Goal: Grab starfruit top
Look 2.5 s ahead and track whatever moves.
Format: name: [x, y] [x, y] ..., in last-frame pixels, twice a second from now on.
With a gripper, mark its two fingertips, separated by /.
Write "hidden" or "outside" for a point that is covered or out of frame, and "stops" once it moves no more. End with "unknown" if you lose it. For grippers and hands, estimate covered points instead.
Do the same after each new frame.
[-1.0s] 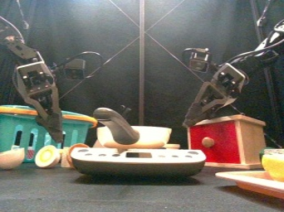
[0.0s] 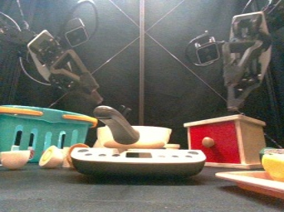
white toy egg half: [15, 159] [12, 158] stops
robot's left gripper: [108, 86]/[102, 72] [109, 74]/[105, 59] [104, 83]/[102, 67] [102, 87]/[99, 72] [101, 89]/[98, 75] [101, 91]/[98, 78]
robot's right gripper: [252, 65]/[259, 99] outside outside outside outside outside

